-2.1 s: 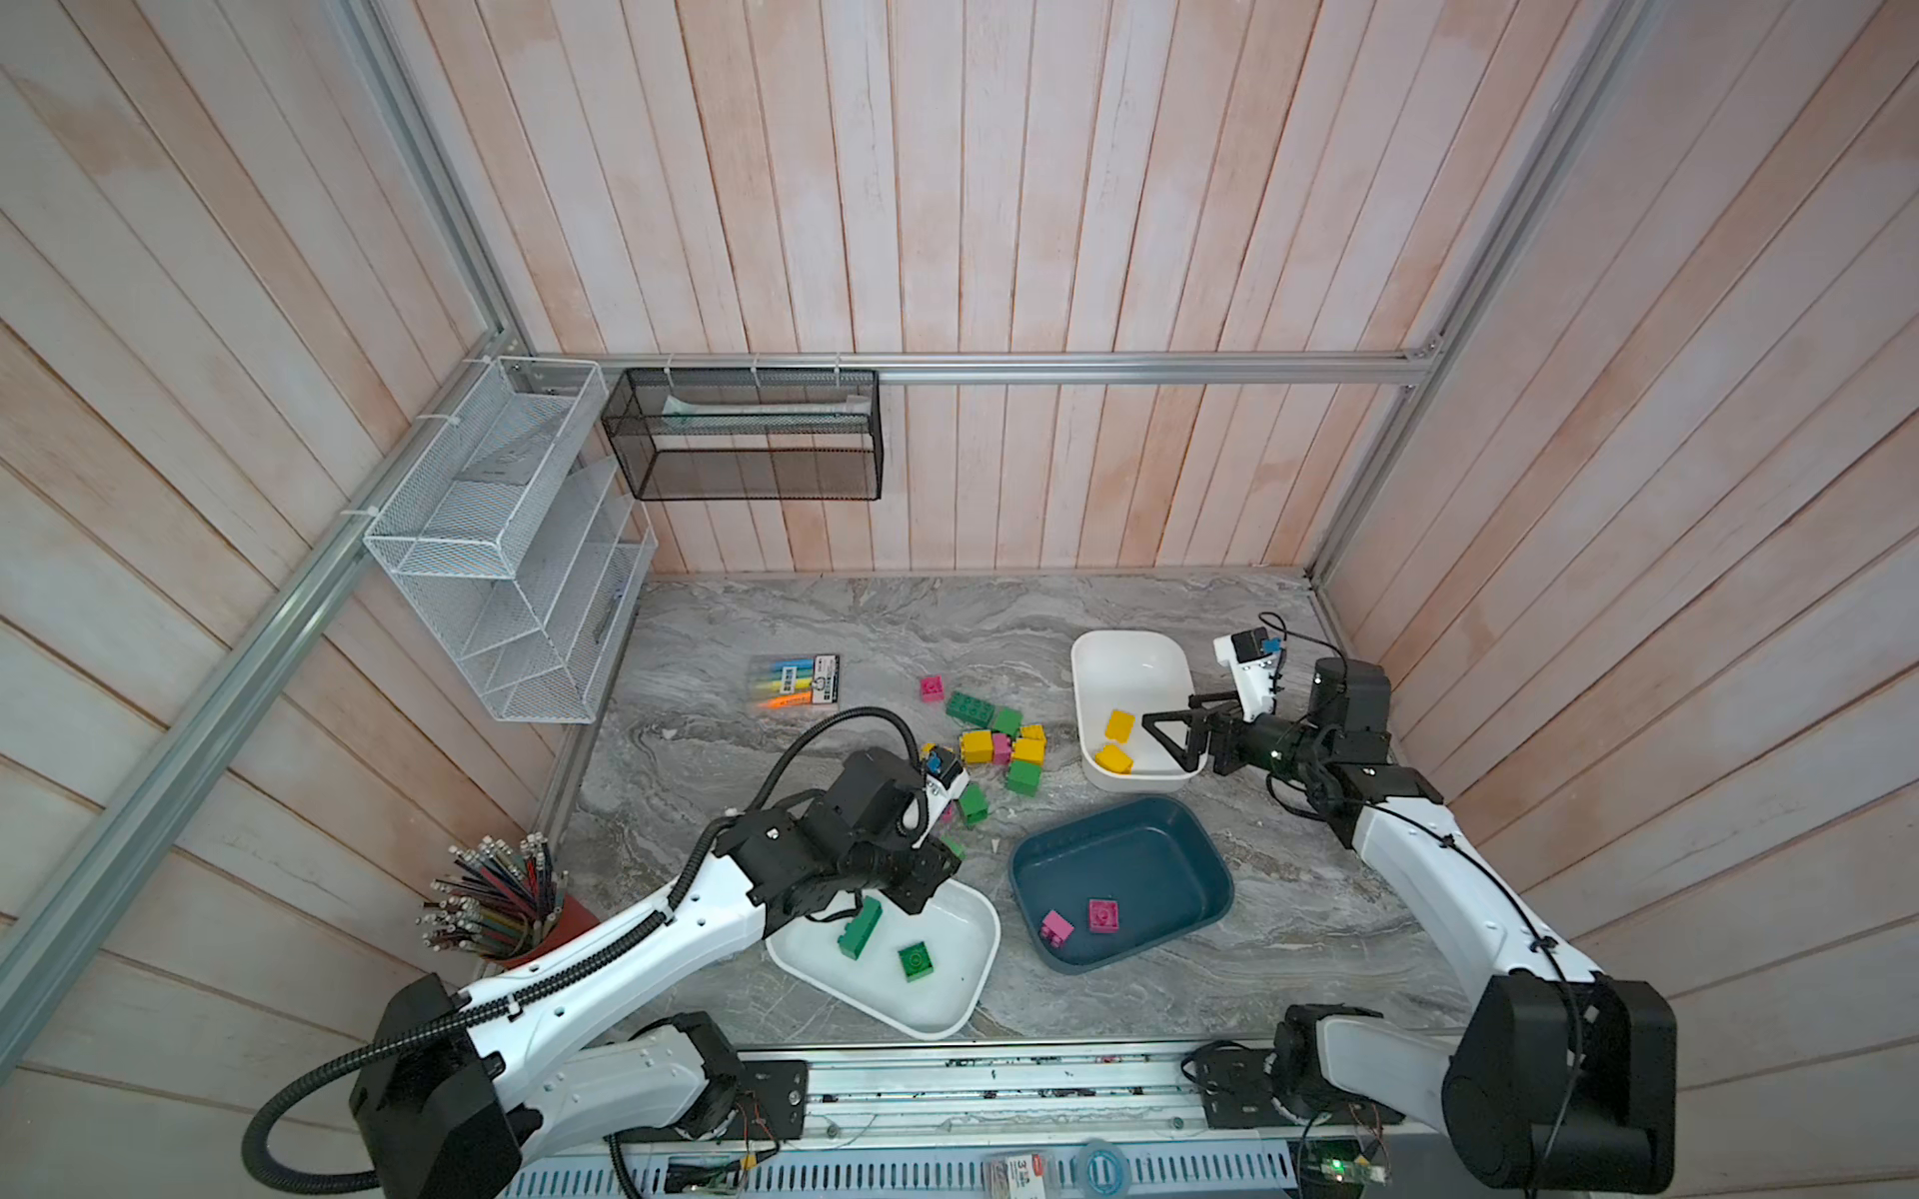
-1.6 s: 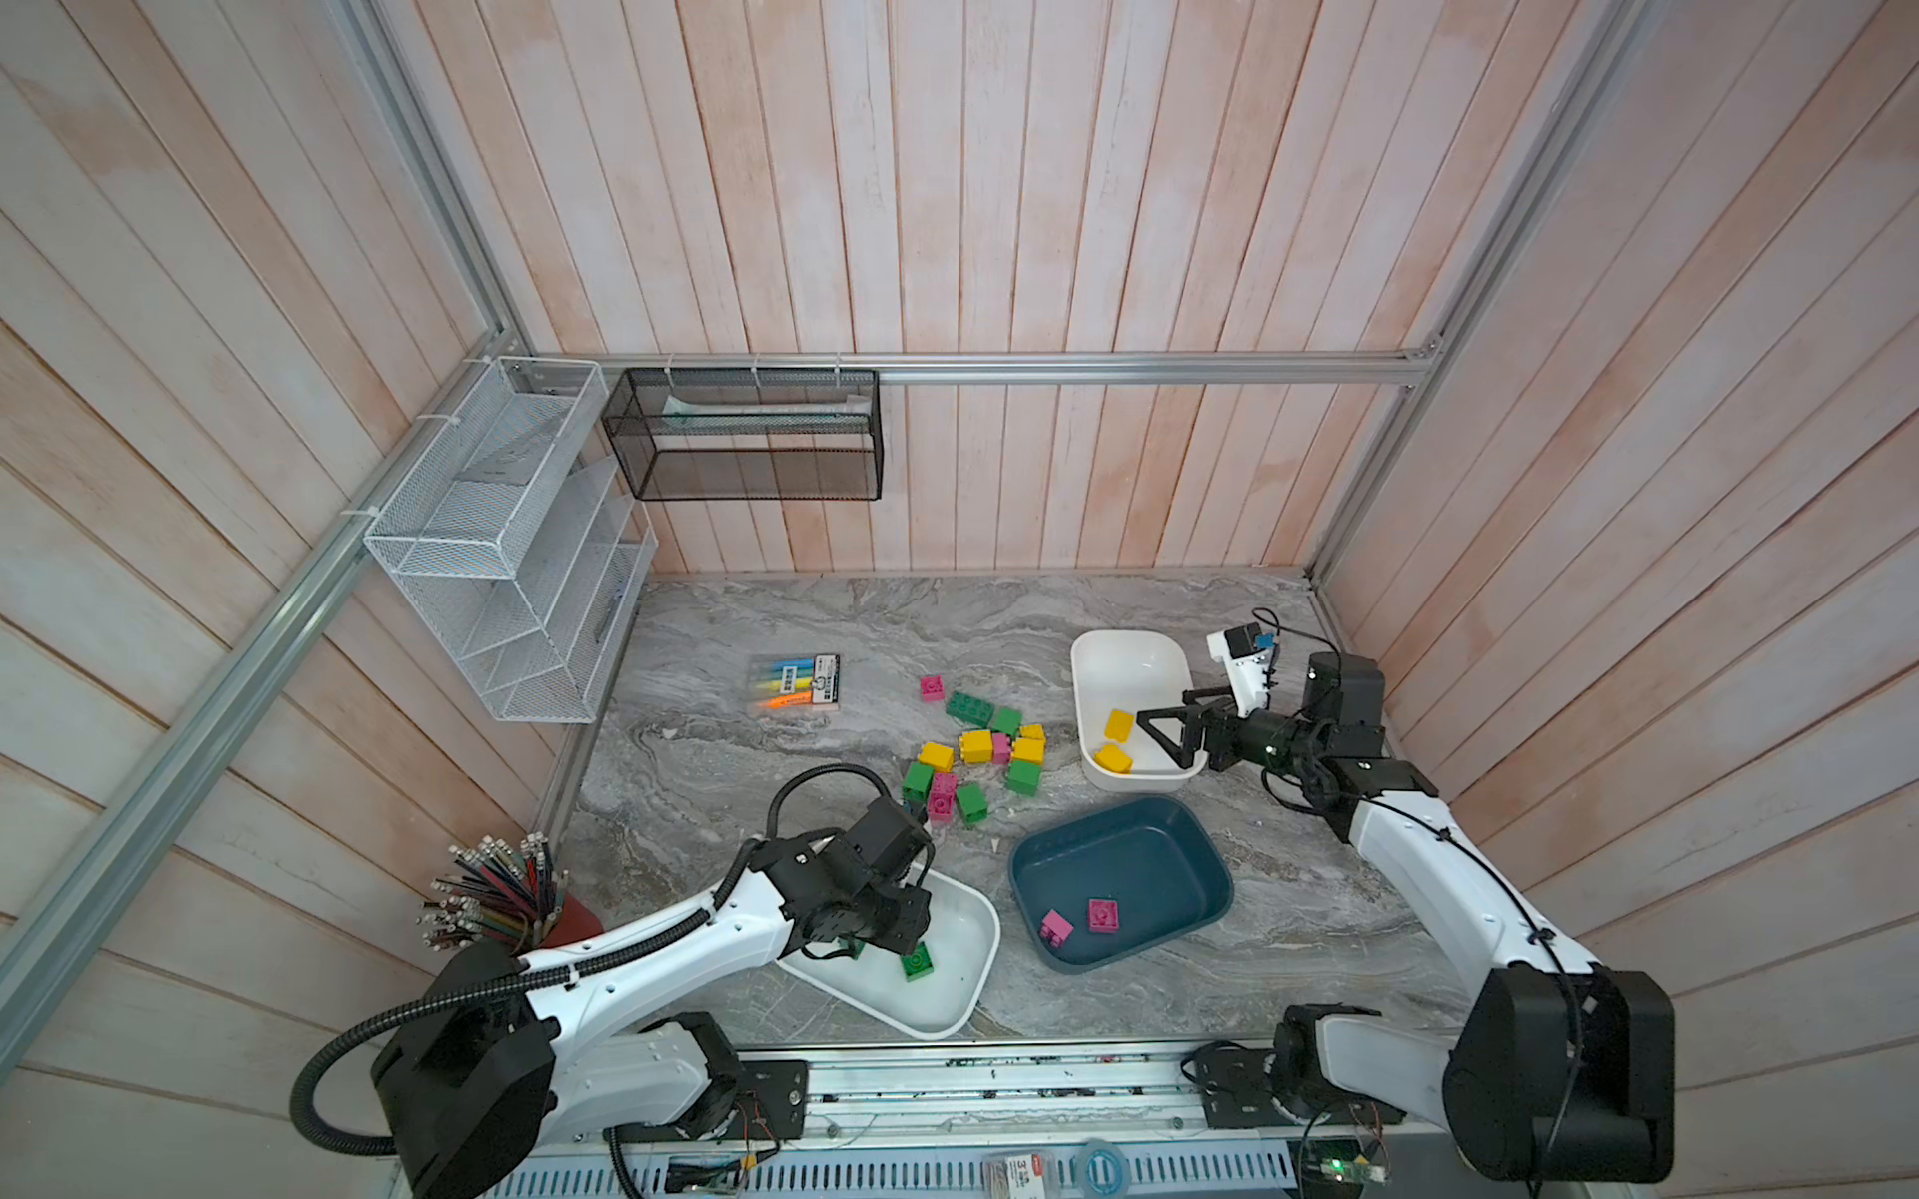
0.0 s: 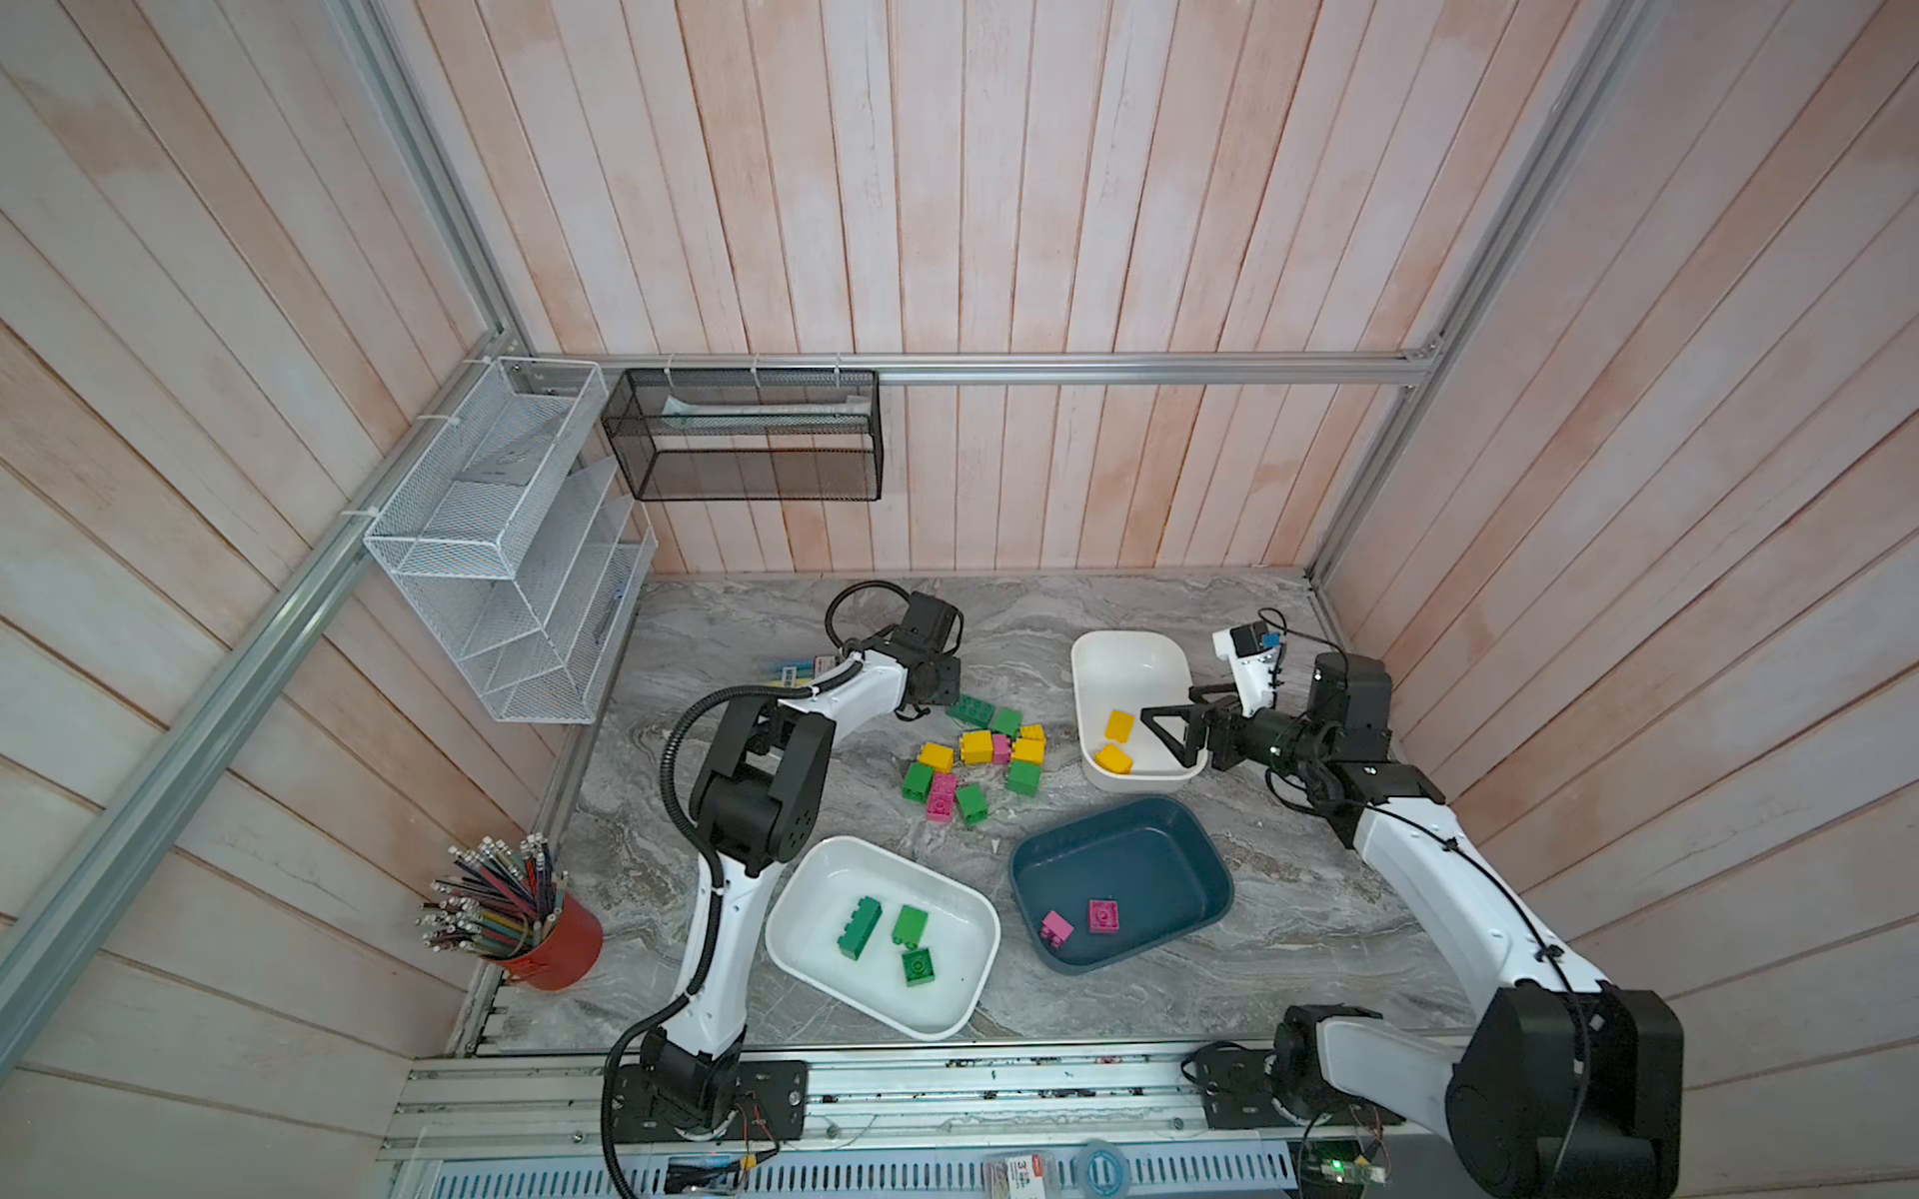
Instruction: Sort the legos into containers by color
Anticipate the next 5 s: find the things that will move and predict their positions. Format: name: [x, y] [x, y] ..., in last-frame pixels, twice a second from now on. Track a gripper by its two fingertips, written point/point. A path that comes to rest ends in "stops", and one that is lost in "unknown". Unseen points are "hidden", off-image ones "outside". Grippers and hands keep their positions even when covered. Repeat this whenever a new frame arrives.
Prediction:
yellow lego: [936, 755] [936, 755] [936, 755] [936, 755] [936, 755] hidden [936, 755] hidden hidden hidden [1035, 680]
robot's left gripper: [912, 681]/[949, 682] [918, 689]/[937, 690] [978, 700]/[999, 710] [1085, 863]/[1099, 881] [1085, 842]/[1119, 888] [969, 726]/[1001, 768] [930, 715]/[954, 756] [925, 730]/[944, 768] [926, 732]/[942, 762] [937, 731]/[947, 748] [989, 676]/[1002, 694]

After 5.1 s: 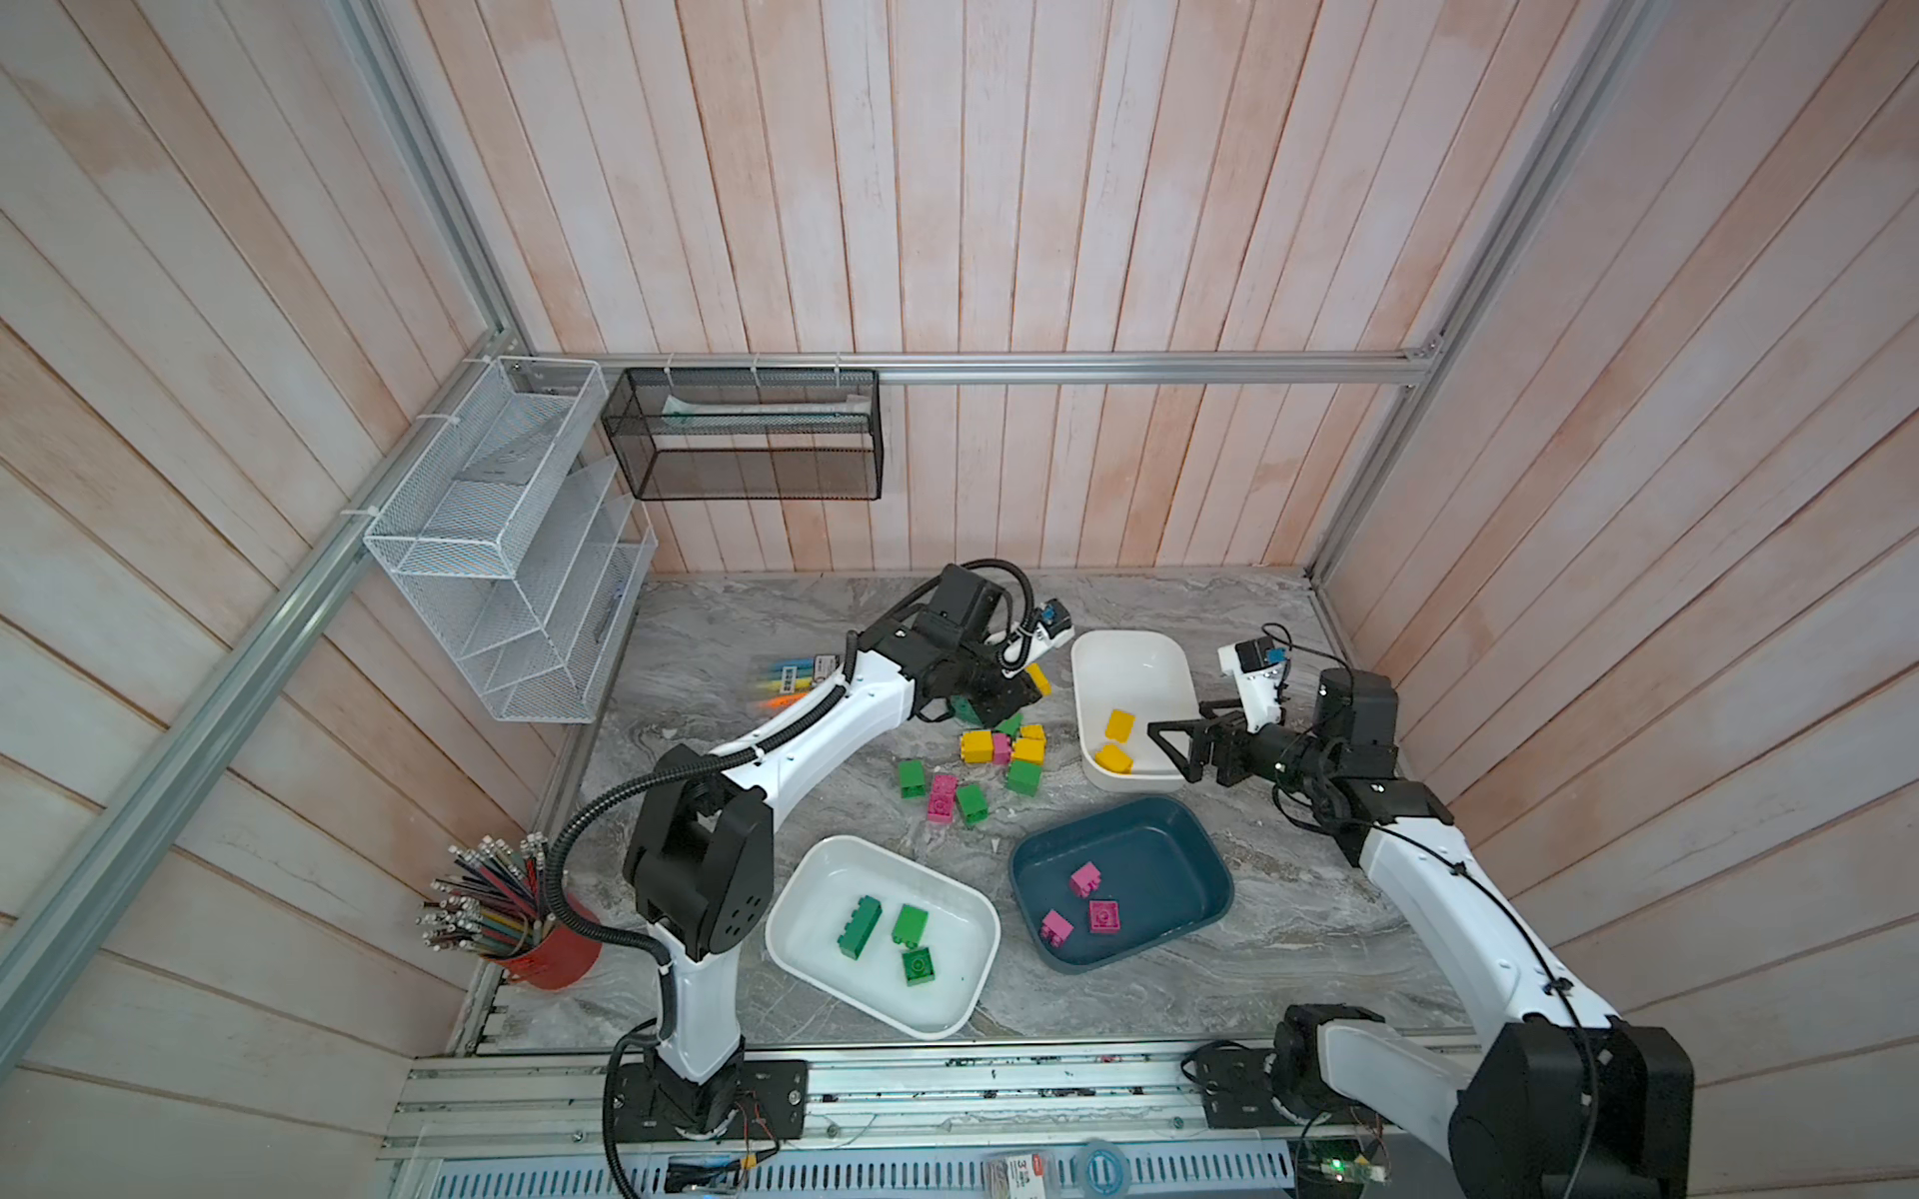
yellow lego: [1035, 680] [1116, 686] hidden [1103, 704] stops
green square lego: [912, 776] [912, 776] hidden [912, 776] hidden hidden hidden hidden hidden hidden [958, 934]
robot's left gripper: [1024, 677]/[1036, 696] [1105, 684]/[1119, 700] [1098, 682]/[1125, 711] [990, 671]/[1037, 700] [876, 776]/[924, 783] [886, 777]/[929, 780] [905, 776]/[926, 777] [919, 754]/[942, 757] [914, 907]/[938, 913] [929, 941]/[966, 949] [933, 814]/[977, 821]
robot's right gripper: [1151, 728]/[1201, 709] [1160, 724]/[1212, 707] [1163, 722]/[1216, 706] [1160, 721]/[1209, 703] [1109, 739]/[1150, 711] [1085, 755]/[1122, 723] [1075, 766]/[1108, 734] [1083, 768]/[1118, 737] [1093, 757]/[1131, 727] stops

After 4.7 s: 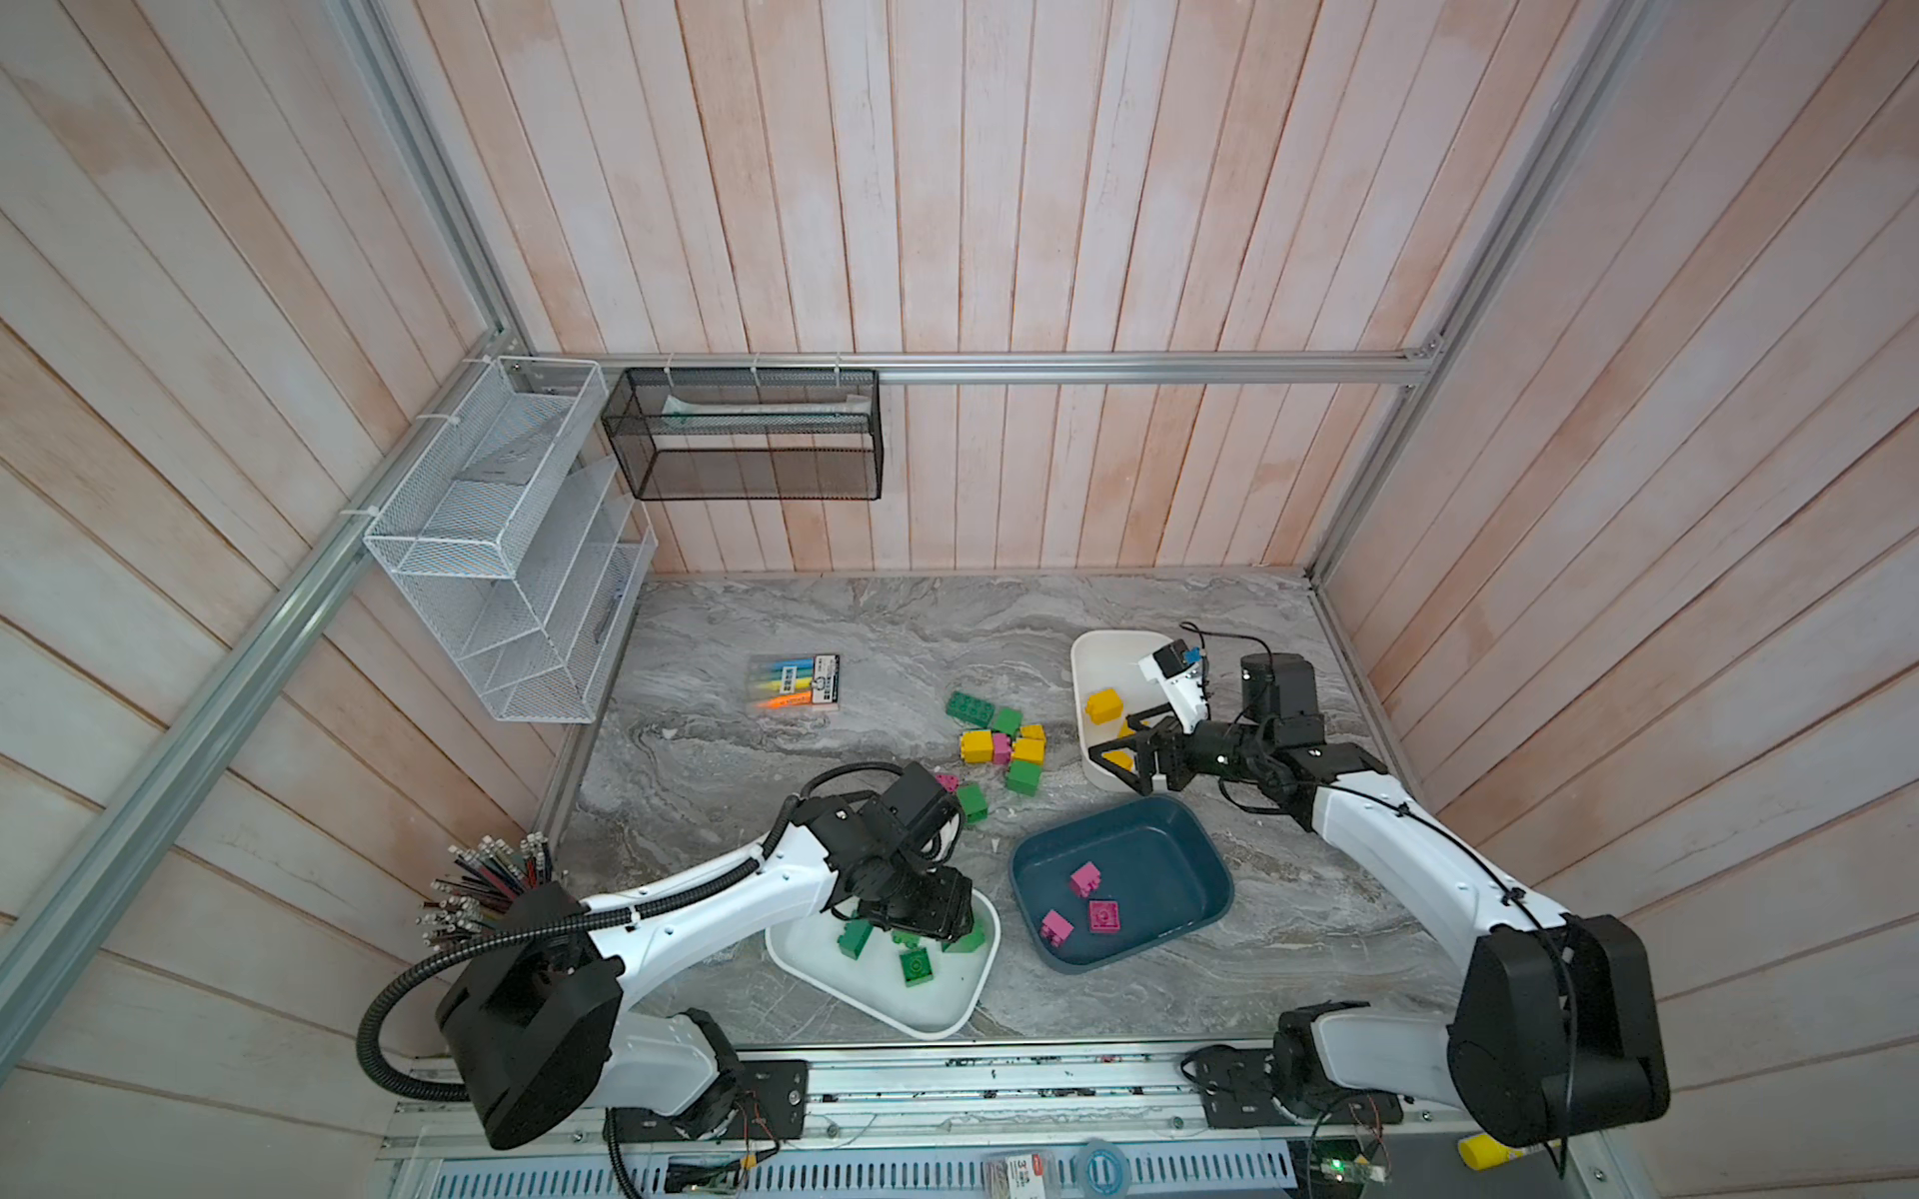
robot's left gripper: [925, 918]/[970, 927] [919, 799]/[962, 806] [919, 811]/[957, 820] [926, 801]/[948, 807] [962, 775]/[985, 782] [1056, 867]/[1076, 879] [1025, 812]/[1065, 833] [931, 743]/[972, 753] [932, 763]/[967, 773] [936, 780]/[957, 786] [925, 802]/[948, 810]
robot's right gripper: [1091, 752]/[1128, 724] [1100, 745]/[1139, 716] [1106, 742]/[1146, 713] [1108, 741]/[1148, 713] [1112, 737]/[1154, 709] [1132, 736]/[1178, 710] stops

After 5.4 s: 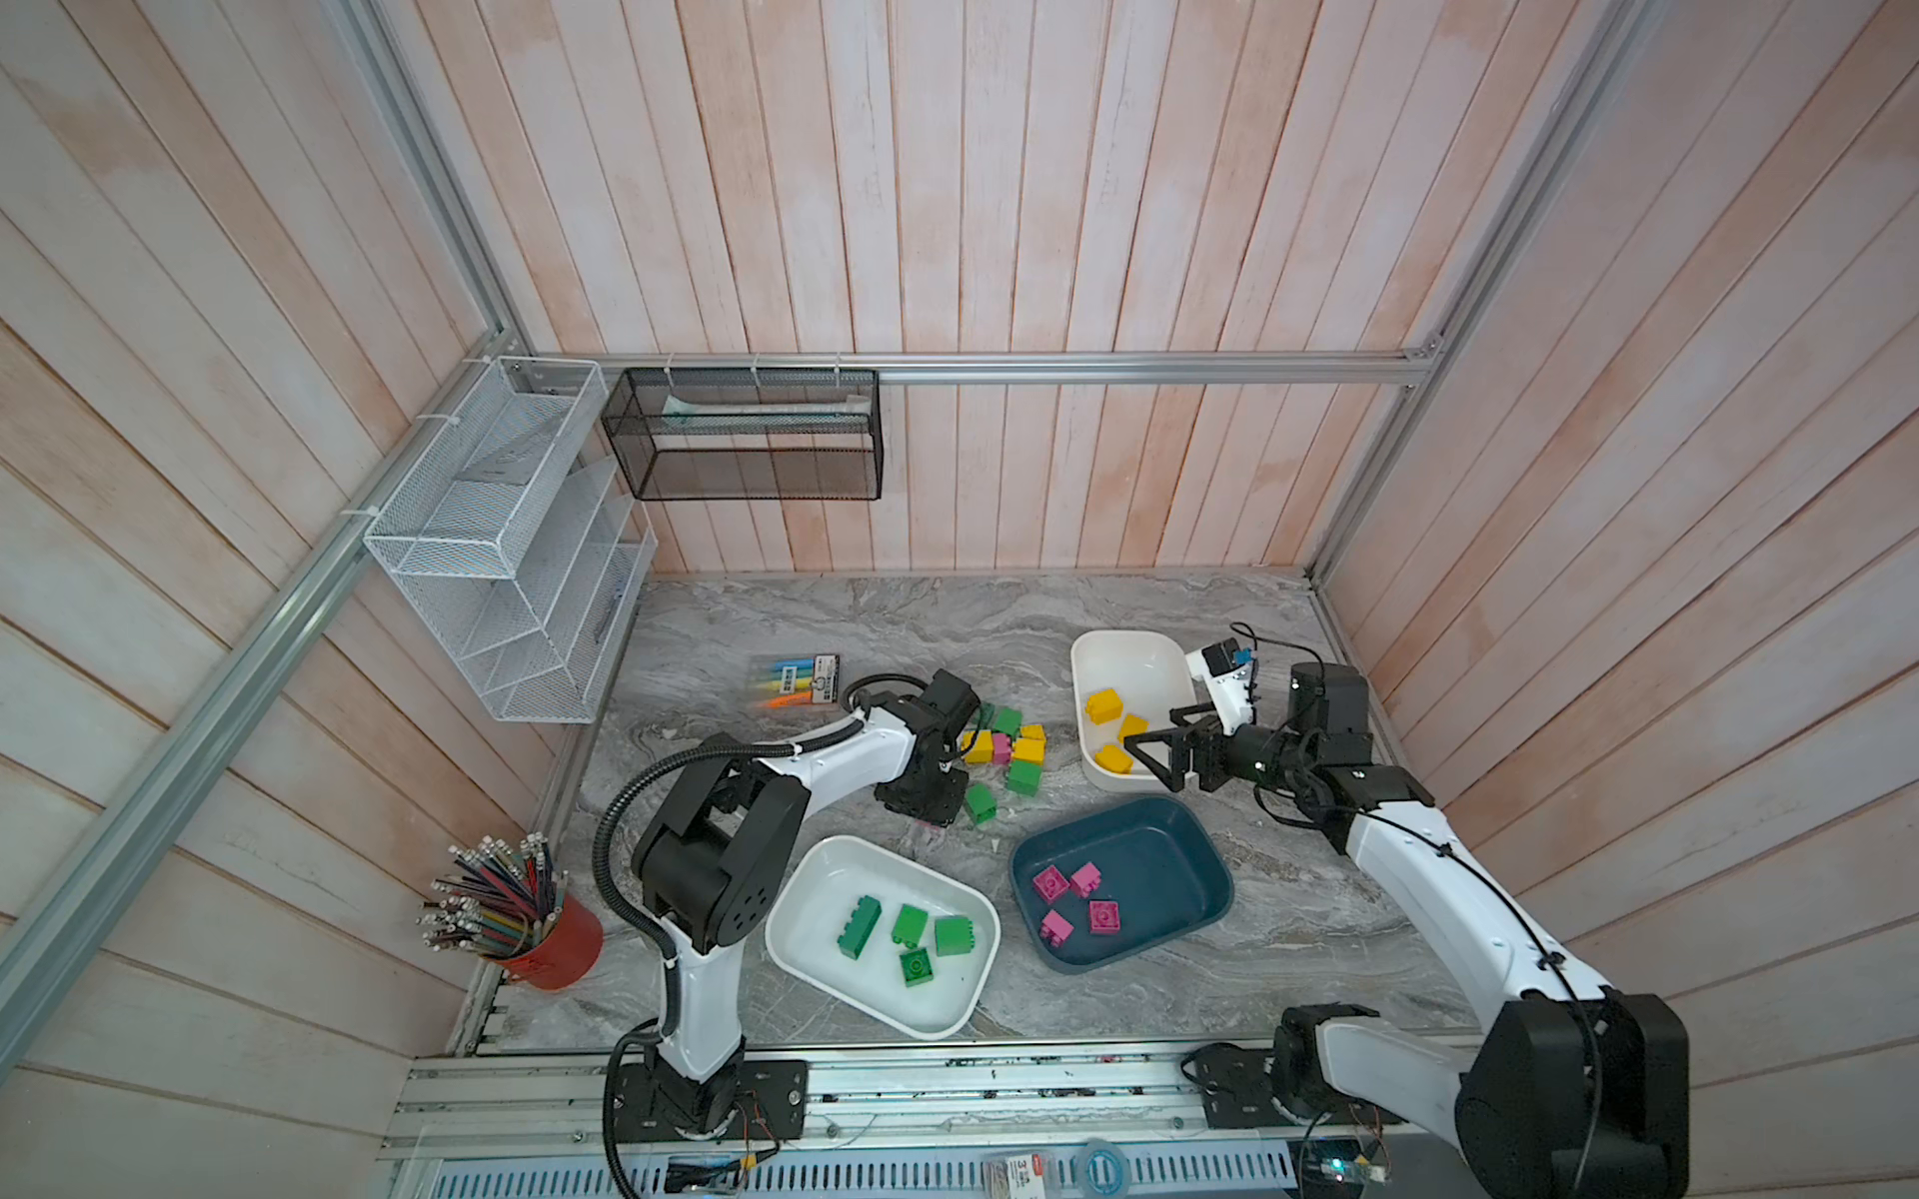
robot's left gripper: [919, 808]/[945, 817] [921, 810]/[941, 816] [1042, 790]/[1062, 801] [1116, 834]/[1135, 847] [1083, 856]/[1119, 881] [1009, 773]/[1051, 795] [960, 789]/[1005, 796] [956, 793]/[1003, 794] [954, 802]/[996, 804] [957, 803]/[980, 806] [936, 776]/[960, 779]
robot's right gripper: [1127, 741]/[1172, 717] [1127, 741]/[1172, 717] [1130, 740]/[1175, 717] [1152, 747]/[1208, 732] [1166, 742]/[1227, 727] [1141, 746]/[1192, 722] [1124, 757]/[1171, 729] stops

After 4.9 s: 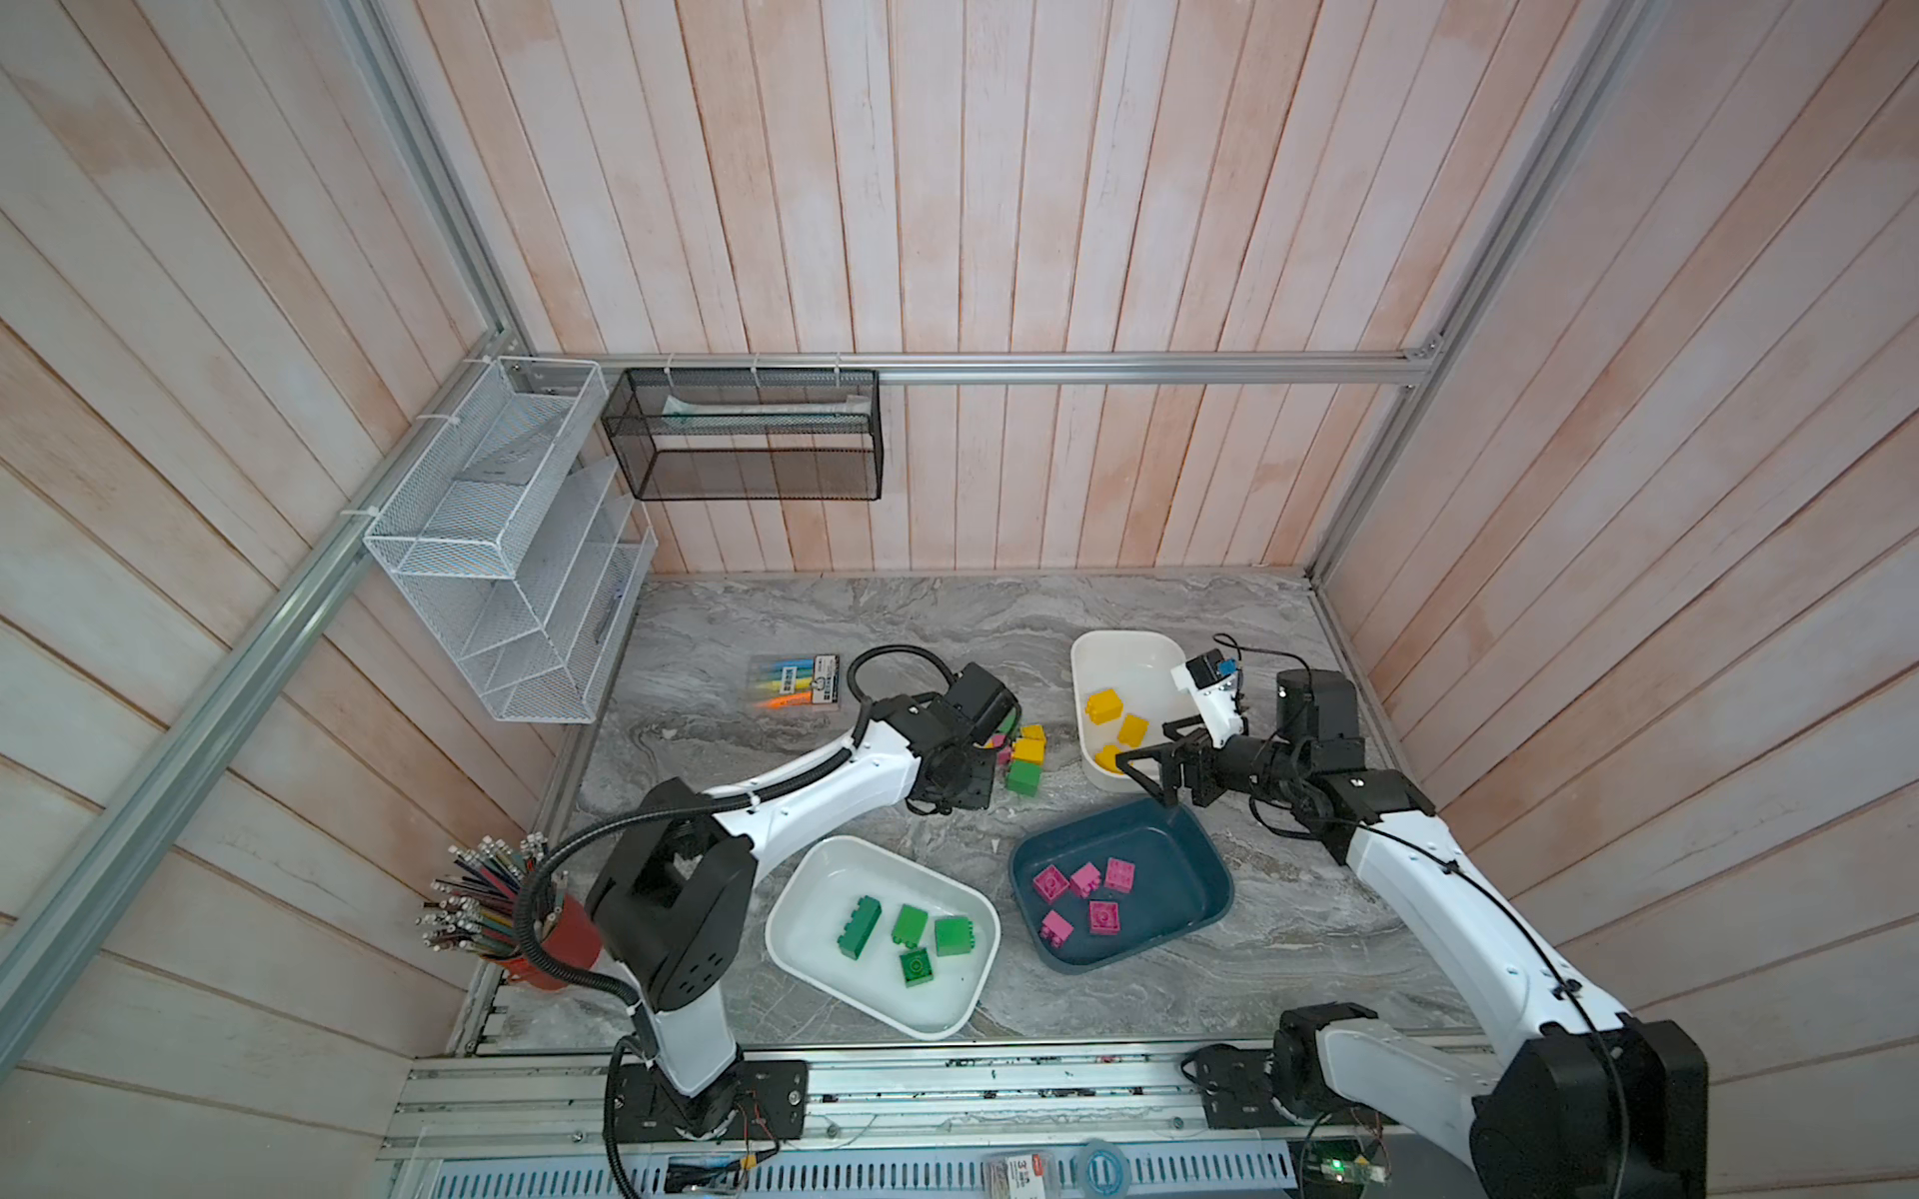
yellow lego: hidden [974, 746] [974, 746] [974, 746] hidden [974, 746] [974, 746] hidden hidden [1040, 695] hidden
robot's left gripper: [946, 782]/[970, 786] [846, 866]/[873, 866] [816, 897]/[865, 896] [897, 766]/[957, 783] [951, 725]/[986, 763] [970, 737]/[990, 775] [973, 731]/[990, 766] [981, 726]/[993, 753] [974, 732]/[983, 749] [1035, 692]/[1047, 709] [1112, 686]/[1127, 701]
robot's right gripper: [1119, 759]/[1164, 731] [1120, 758]/[1166, 730] [1119, 758]/[1165, 730] [1119, 756]/[1165, 726] [1120, 754]/[1165, 724] [1123, 752]/[1169, 722] [1125, 751]/[1171, 722] [1124, 752]/[1171, 724] [1124, 752]/[1170, 724] [1134, 745]/[1183, 720] [1152, 731]/[1206, 708]

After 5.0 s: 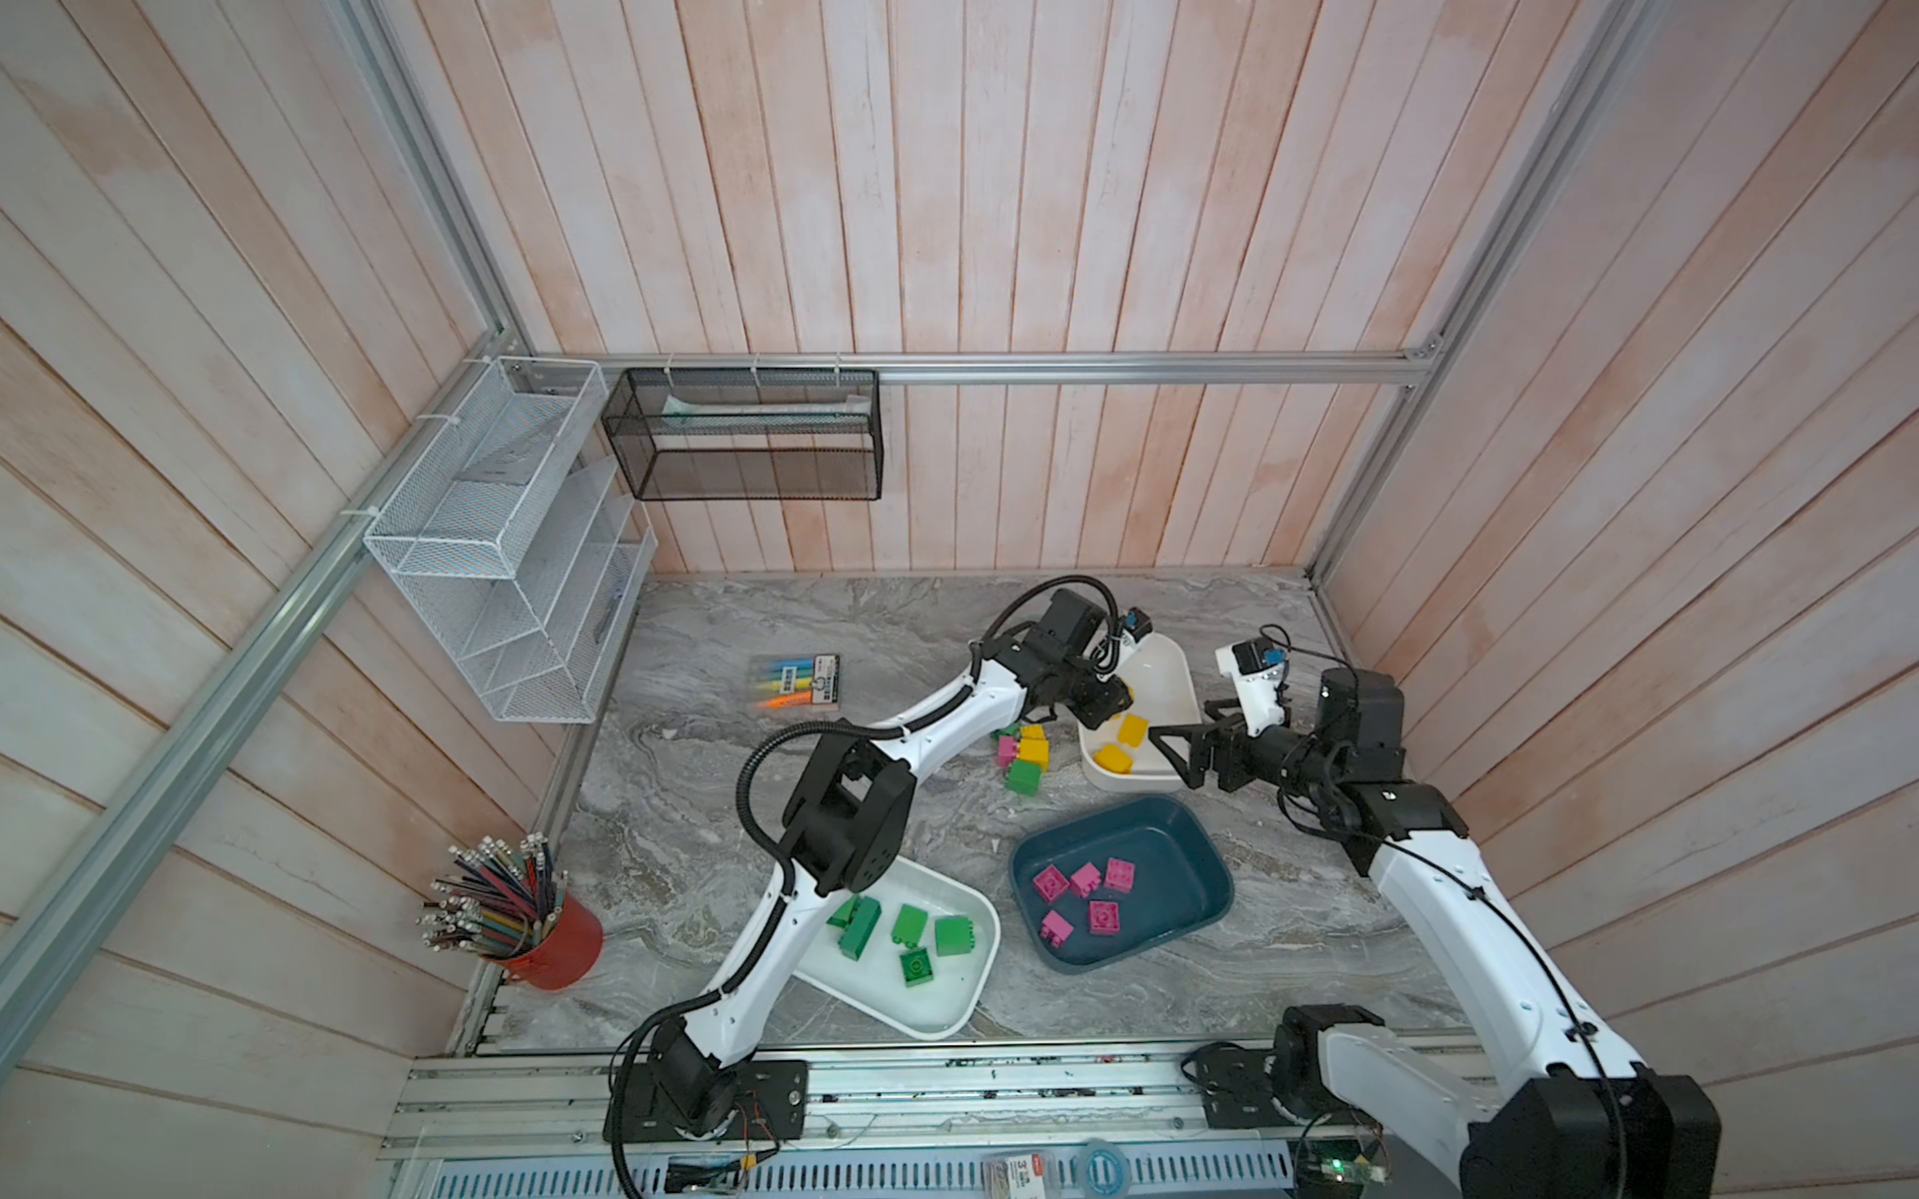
long green lego: hidden hidden [969, 707] [969, 707] [969, 707] [969, 707] [969, 705] [966, 698] [959, 719] [950, 773] hidden
robot's left gripper: [1112, 686]/[1127, 701] [1092, 651]/[1123, 677] [1061, 632]/[1097, 675] [961, 658]/[983, 697] [962, 676]/[978, 716] [962, 674]/[975, 715] [966, 686]/[974, 722] [970, 696]/[973, 712] [953, 667]/[963, 685] [928, 822]/[948, 836] [890, 923]/[913, 930]
robot's right gripper: [1152, 731]/[1206, 708] [1154, 729]/[1208, 706] [1150, 727]/[1202, 703] [1147, 730]/[1196, 706] [1140, 735]/[1188, 712] [1119, 725]/[1164, 699] [1119, 726]/[1164, 700] [1119, 727]/[1164, 701] [1113, 729]/[1157, 701] [1103, 734]/[1146, 704] [1092, 729]/[1133, 696]

